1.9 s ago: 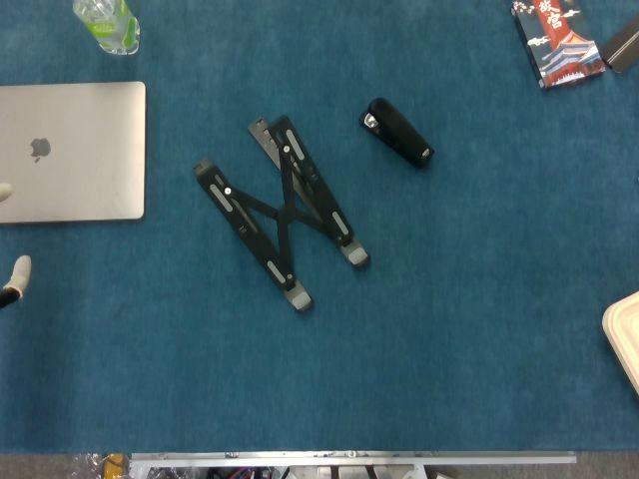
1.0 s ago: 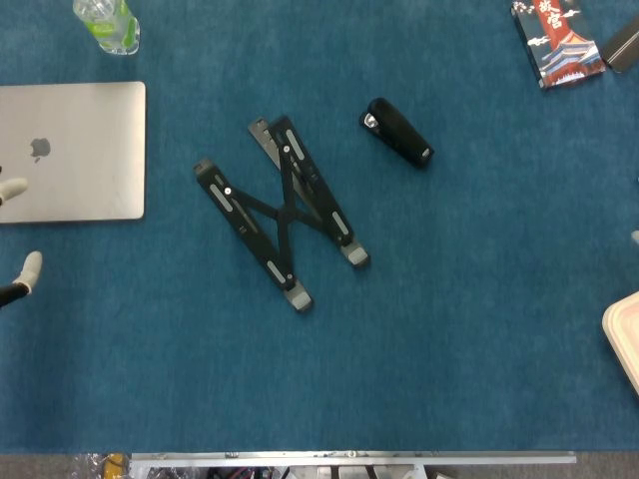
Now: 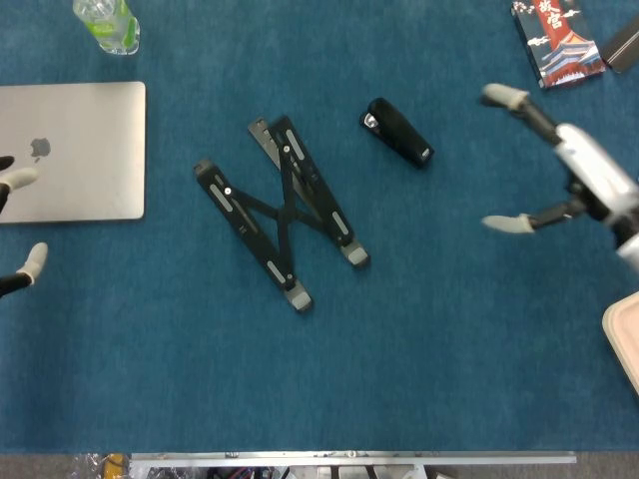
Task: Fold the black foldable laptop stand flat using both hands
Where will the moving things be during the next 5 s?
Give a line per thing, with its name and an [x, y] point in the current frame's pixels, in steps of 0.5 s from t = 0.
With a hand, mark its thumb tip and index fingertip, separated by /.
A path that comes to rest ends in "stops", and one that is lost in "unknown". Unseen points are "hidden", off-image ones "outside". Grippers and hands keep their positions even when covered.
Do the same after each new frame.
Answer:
black foldable laptop stand: [285, 212] [285, 212] [285, 212] [283, 212] [282, 212] [280, 212] [275, 215] [281, 224] [294, 235] [301, 248] [303, 254]
left robot hand: [43, 244]/[37, 173] [32, 243]/[23, 171] [23, 242]/[12, 171] [17, 243]/[5, 171] [15, 245]/[2, 173] [12, 248]/[2, 175] [7, 250]/[0, 177] [21, 249]/[14, 177] [66, 249]/[69, 179] [117, 259]/[134, 191] [184, 271]/[214, 210]
right robot hand: [484, 221]/[485, 91] [403, 211]/[392, 95] [338, 205]/[319, 98] [309, 202]/[286, 97] [306, 195]/[285, 91] [303, 199]/[284, 96] [300, 233]/[272, 129] [339, 268]/[295, 158] [372, 302]/[318, 186] [391, 340]/[330, 222] [394, 355]/[332, 237]

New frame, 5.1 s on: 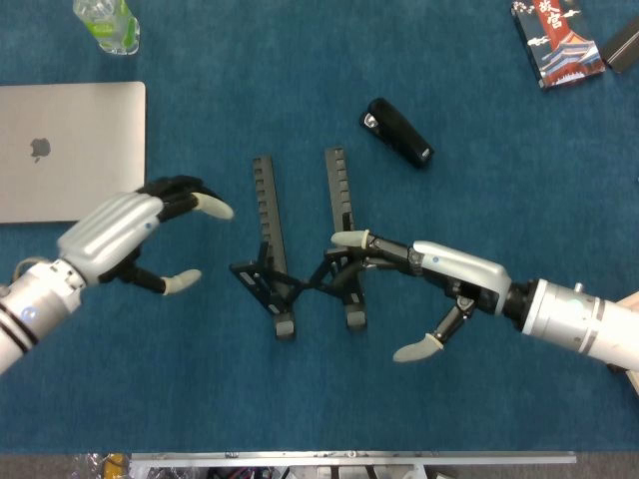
black foldable laptop stand: [304, 254] [303, 255] [301, 255] [300, 255] [299, 254] [299, 253] [299, 253] [297, 254] [292, 258] [290, 261] [289, 263]
left robot hand: [199, 273]/[232, 215] [242, 266]/[277, 225] [268, 268]/[301, 235] [280, 268]/[312, 245] [275, 225]/[308, 238] [260, 195]/[303, 227] [259, 203]/[305, 241] [261, 224]/[305, 262] [262, 236]/[306, 273] [261, 242]/[305, 278] [259, 245]/[302, 281]
right robot hand: [394, 357]/[332, 238] [388, 360]/[325, 243] [385, 361]/[322, 247] [390, 358]/[327, 243] [394, 355]/[332, 240] [395, 355]/[334, 240] [397, 356]/[335, 241] [400, 356]/[338, 239] [403, 356]/[341, 241] [403, 351]/[343, 237] [384, 328]/[332, 220]

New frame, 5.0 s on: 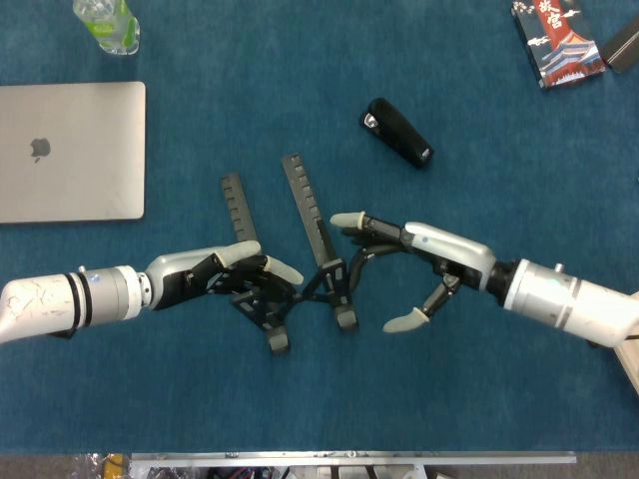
left robot hand: [259, 245]/[302, 281] [261, 247]/[303, 282] [265, 254]/[305, 289] [268, 258]/[306, 293] [267, 255]/[303, 291] [266, 250]/[301, 285] [267, 246]/[302, 281] [270, 225]/[308, 256] [259, 197]/[301, 220] [243, 177]/[290, 193] [216, 148]/[267, 157]
right robot hand: [384, 328]/[332, 220] [384, 332]/[331, 229] [382, 330]/[326, 224] [364, 325]/[308, 221] [370, 339]/[313, 239] [376, 360]/[316, 262] [385, 367]/[323, 269] [397, 343]/[339, 235] [423, 365]/[354, 249] [456, 402]/[370, 284] [451, 423]/[361, 315]

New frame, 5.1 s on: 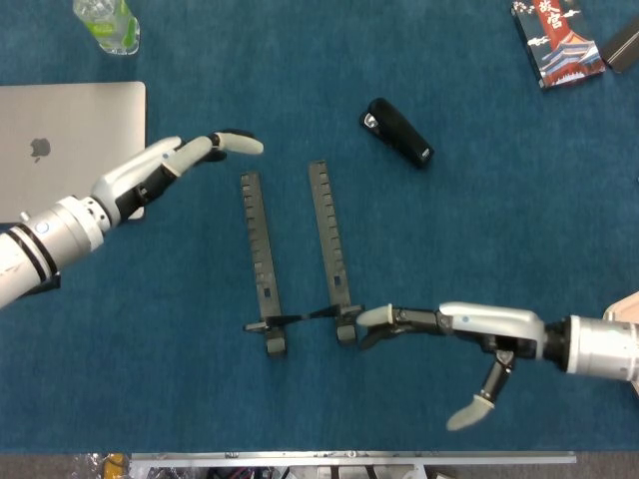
black foldable laptop stand: [300, 269] [298, 266] [298, 257] stops
left robot hand: [210, 142]/[262, 150] [181, 135]/[236, 137] [182, 149]/[227, 140] [183, 222]/[211, 147] [159, 232]/[203, 152] [168, 238]/[220, 164] [191, 250]/[240, 176] [210, 260]/[255, 185] [221, 260]/[265, 186] [237, 263]/[280, 189] [245, 260]/[287, 187]
right robot hand: [448, 426]/[357, 320] [411, 381]/[339, 280] [411, 365]/[344, 261] [420, 355]/[351, 256] [425, 333]/[356, 251] [414, 304]/[346, 239] [395, 292]/[326, 236] [381, 290]/[310, 239] [383, 278]/[312, 227] [372, 273]/[302, 223] [363, 272]/[293, 221]

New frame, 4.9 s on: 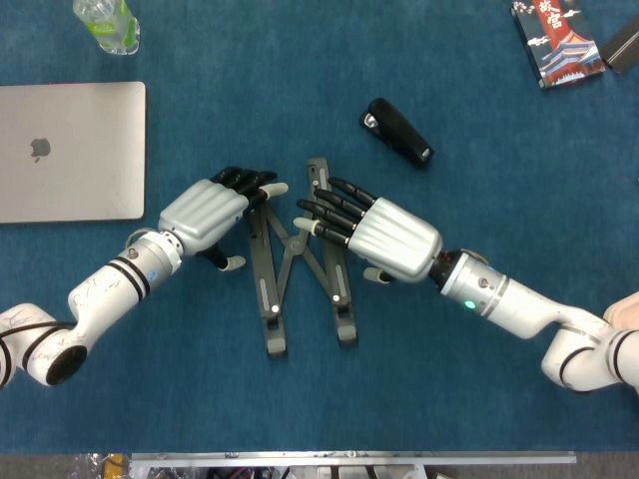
black foldable laptop stand: [298, 255] [298, 255] [297, 255] [295, 255] [292, 256] [291, 256] [290, 256] [290, 256] [291, 259] [290, 264] [290, 266]
left robot hand: [245, 260]/[287, 187] [247, 260]/[290, 188] [245, 260]/[287, 188] [246, 258]/[286, 190] [243, 255]/[282, 187] [232, 250]/[270, 182] [237, 252]/[275, 184] [244, 254]/[282, 186] [250, 257]/[283, 191] [254, 261]/[284, 196] [249, 259]/[283, 192]
right robot hand: [364, 272]/[295, 222] [358, 270]/[289, 221] [350, 271]/[281, 220] [345, 271]/[276, 220] [342, 272]/[273, 220] [341, 271]/[272, 219] [339, 271]/[270, 218] [337, 269]/[269, 216] [333, 267]/[266, 210] [326, 263]/[261, 205] [325, 256]/[262, 196]

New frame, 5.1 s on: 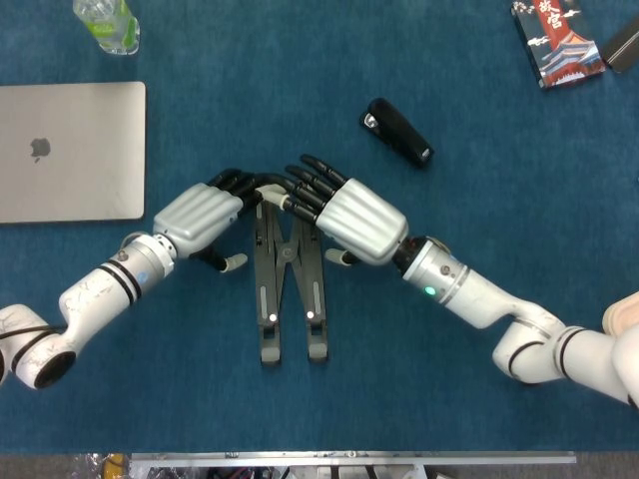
left robot hand: [247, 257]/[283, 190] [212, 251]/[268, 189] [185, 232]/[227, 160] [153, 208]/[180, 124] [130, 199]/[149, 112] [119, 196]/[135, 109] [115, 199]/[130, 111] [117, 201]/[132, 116] [119, 202]/[134, 117] [118, 203]/[133, 117] [115, 204]/[128, 117]
right robot hand: [326, 254]/[263, 194] [347, 244]/[292, 172] [365, 260]/[303, 177] [344, 285]/[262, 230] [316, 291]/[226, 260] [312, 290]/[220, 269] [322, 290]/[230, 271] [326, 289]/[235, 272] [330, 291]/[240, 273] [328, 292]/[240, 275] [323, 293]/[236, 275]

